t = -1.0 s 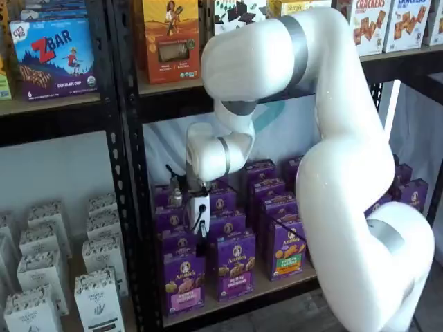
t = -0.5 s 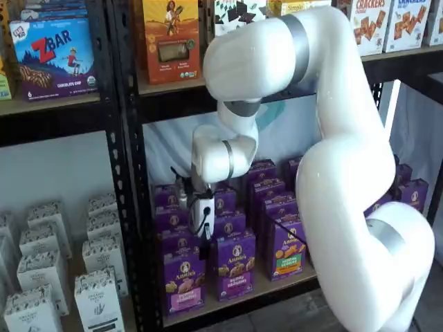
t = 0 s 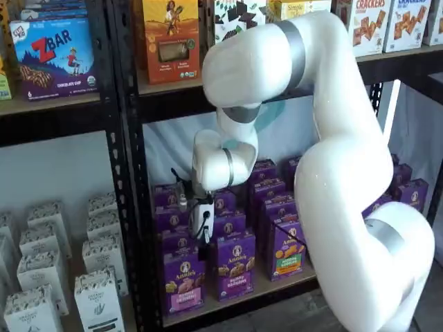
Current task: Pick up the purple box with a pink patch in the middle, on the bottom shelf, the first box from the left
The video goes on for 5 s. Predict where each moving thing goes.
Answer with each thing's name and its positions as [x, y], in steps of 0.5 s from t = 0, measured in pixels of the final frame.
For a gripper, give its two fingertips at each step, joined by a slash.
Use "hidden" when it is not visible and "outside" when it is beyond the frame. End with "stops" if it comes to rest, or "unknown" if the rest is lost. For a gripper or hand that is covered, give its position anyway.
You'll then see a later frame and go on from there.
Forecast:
gripper: [204, 260]/[197, 241] [203, 261]/[197, 243] [201, 264]/[195, 245] [201, 266]/[194, 247] [200, 268]/[193, 250] [199, 271]/[192, 252] [197, 273]/[190, 255] [197, 275]/[190, 257] [197, 275]/[190, 257] [197, 275]/[190, 258] [197, 274]/[192, 260]

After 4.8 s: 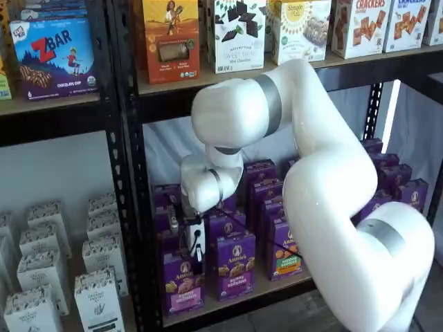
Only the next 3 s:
purple box with pink patch: [184, 282] [185, 284] [184, 284] [185, 284] [189, 286] [192, 287] [195, 288]
gripper: [197, 274]/[191, 258] [197, 273]/[193, 264] [196, 273]/[193, 264] [197, 273]/[193, 264] [201, 274]/[197, 265] [205, 275]/[201, 266] [208, 275]/[204, 266]

